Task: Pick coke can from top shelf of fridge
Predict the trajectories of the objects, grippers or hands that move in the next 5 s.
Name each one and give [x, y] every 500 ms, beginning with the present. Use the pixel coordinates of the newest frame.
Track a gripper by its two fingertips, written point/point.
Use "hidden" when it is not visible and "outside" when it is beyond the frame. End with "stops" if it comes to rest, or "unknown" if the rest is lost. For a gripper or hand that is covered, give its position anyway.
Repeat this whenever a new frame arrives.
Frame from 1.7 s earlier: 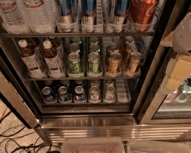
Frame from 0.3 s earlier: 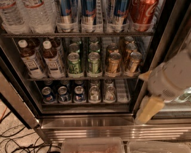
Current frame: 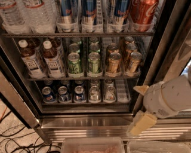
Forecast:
robot gripper: [129, 135]/[133, 88] [124, 137]/[131, 89] [120, 134]/[130, 87] [117, 129]/[129, 84] [108, 114]/[127, 74] [98, 99]/[126, 67] [96, 91]/[131, 67] [97, 87]/[136, 70] [97, 85]/[137, 69] [69, 83]/[112, 65] [48, 81]/[93, 64]

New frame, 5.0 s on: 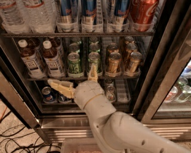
robot gripper: [48, 81]/[93, 64] [46, 82]/[93, 63] [54, 80]/[103, 65] [63, 78]/[113, 68] [67, 71]/[119, 62] [74, 61]/[128, 53] [81, 50]/[140, 45] [87, 46]/[149, 42] [89, 48]/[150, 39] [89, 48]/[150, 38] [87, 46]/[147, 39]

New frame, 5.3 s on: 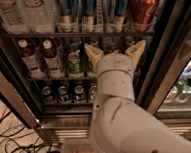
robot gripper: [85, 45]/[145, 41] [86, 40]/[145, 39] [87, 38]/[147, 39] [97, 36]/[157, 36] [107, 33]/[167, 33] [108, 32]/[168, 31] [112, 29]/[172, 29] [122, 25]/[161, 26] [134, 24]/[147, 24] [129, 24]/[153, 24] [127, 23]/[156, 24]

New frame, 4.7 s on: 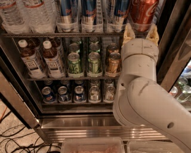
robot gripper: [128, 24]/[154, 25] [126, 23]/[157, 24] [124, 22]/[160, 23] [127, 18]/[161, 19] [132, 14]/[164, 16] [134, 12]/[165, 14] [133, 13]/[163, 13] [131, 11]/[161, 11] [131, 8]/[161, 7] [132, 7]/[160, 7] [133, 7]/[159, 7]

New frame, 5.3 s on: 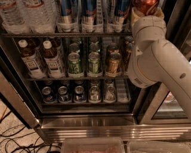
red Coca-Cola can: [146, 13] [146, 12] [146, 11] [146, 7] [147, 4] [149, 6] [151, 8] [152, 14] [156, 16] [156, 19] [155, 19]
robot gripper: [133, 7]/[158, 7] [132, 8]/[158, 7] [132, 7]/[158, 7] [132, 4]/[159, 3] [132, 1]/[161, 0] [134, 3]/[163, 2] [135, 6]/[166, 4] [135, 15]/[167, 11] [139, 23]/[172, 12] [140, 30]/[169, 12] [140, 32]/[168, 12]

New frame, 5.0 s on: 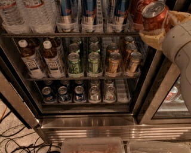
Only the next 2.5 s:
red Coca-Cola can: [155, 19] [139, 29] [115, 46] [96, 58] [89, 64] [85, 68]
robot gripper: [140, 32]/[168, 12] [125, 41]/[150, 21] [104, 57]/[125, 36] [86, 71]/[104, 48] [81, 77]/[96, 52] [77, 82]/[90, 54]

